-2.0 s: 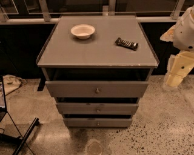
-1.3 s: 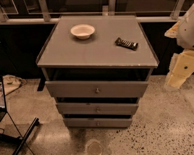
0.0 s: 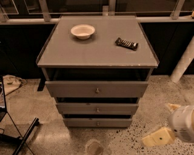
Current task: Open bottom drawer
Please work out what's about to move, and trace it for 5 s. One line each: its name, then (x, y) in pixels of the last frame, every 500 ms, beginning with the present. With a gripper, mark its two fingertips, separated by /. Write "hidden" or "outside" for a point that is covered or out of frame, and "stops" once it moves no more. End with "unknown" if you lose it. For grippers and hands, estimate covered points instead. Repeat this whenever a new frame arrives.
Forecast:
robot gripper: (141, 142)/(166, 105) (134, 136)/(159, 110) (132, 133)/(158, 112) (131, 133)/(160, 112) (130, 132)/(157, 115) (129, 129)/(151, 119) (133, 127)/(144, 122) (137, 125)/(139, 123) (137, 125)/(139, 123) (137, 125)/(139, 123) (134, 128)/(136, 126)

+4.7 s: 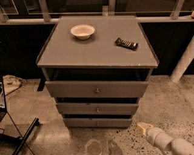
robot gripper: (137, 125)/(139, 123) (133, 129)/(134, 127) (129, 132)/(130, 130) (128, 131)/(129, 129) (124, 128)/(125, 126) (119, 125)/(121, 123) (117, 122)/(119, 120) (116, 119)/(117, 117) (116, 118)/(117, 116) (116, 117)/(117, 115) (114, 117)/(116, 115)

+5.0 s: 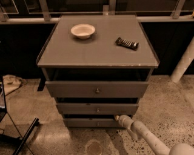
gray drawer with metal knob: (98, 120) (98, 120) (98, 120) (98, 121) (98, 122) (98, 124) (98, 125) (98, 128) (98, 130) stops
robot gripper: (114, 117)/(116, 115) (114, 117)/(115, 115) (113, 117)/(115, 115) (113, 117)/(115, 116) (113, 119)/(114, 117) (114, 121)/(115, 119) (115, 124)/(115, 122) (115, 128)/(116, 125) (119, 133)/(119, 130) (116, 131)/(116, 129) (112, 132)/(113, 130)

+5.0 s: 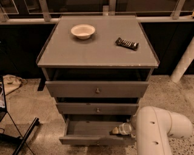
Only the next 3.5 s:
gray drawer with metal knob: (98, 130) (97, 132) (97, 134) stops
robot gripper: (112, 132)/(113, 130) (111, 137)/(112, 134) (112, 140)/(112, 138) (112, 141)/(113, 139) (113, 140)/(114, 138) (117, 139)/(117, 137) (118, 139)/(119, 137) (119, 140)/(119, 137)

